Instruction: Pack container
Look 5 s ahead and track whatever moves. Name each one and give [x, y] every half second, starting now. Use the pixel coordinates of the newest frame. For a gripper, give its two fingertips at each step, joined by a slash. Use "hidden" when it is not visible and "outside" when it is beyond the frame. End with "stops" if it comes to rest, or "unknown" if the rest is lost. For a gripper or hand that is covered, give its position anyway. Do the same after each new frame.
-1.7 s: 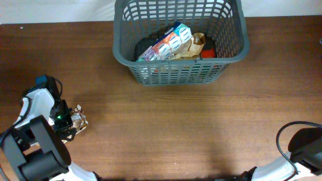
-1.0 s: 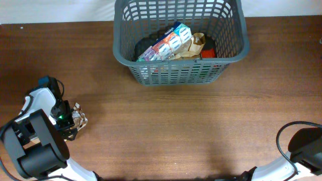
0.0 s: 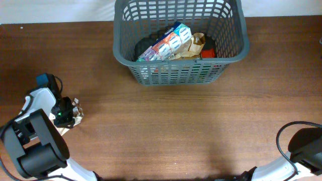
beige and brown snack bag: [57, 121] hidden hidden hidden [176, 13] [174, 44] [174, 52] [174, 57] stops
robot's left gripper: [71, 125]/[69, 114] [71, 118]/[71, 113] [57, 32]/[62, 27] outside outside/[180, 0] [173, 25]/[183, 26] [163, 24]/[186, 25] [106, 22]/[135, 22] [82, 76]/[115, 74] [49, 144]/[90, 150] outside

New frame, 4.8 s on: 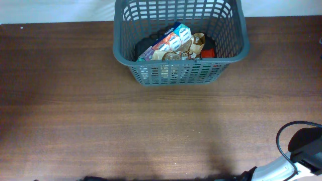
robot's left gripper: [45, 179]/outside [56, 177]/outside [77, 118]/[113, 134] [83, 111]/[118, 124] [85, 104]/[118, 113] [77, 104]/[109, 107] [84, 108]/[113, 110] [87, 111]/[114, 113] stops

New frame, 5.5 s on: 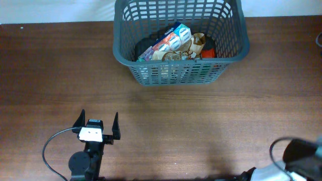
robot's right gripper: outside [310, 26]/outside [296, 61]/outside [275, 99]/[313, 100] [254, 97]/[287, 96] [242, 102]/[273, 100] [233, 105]/[260, 103] [224, 110]/[249, 107] stops

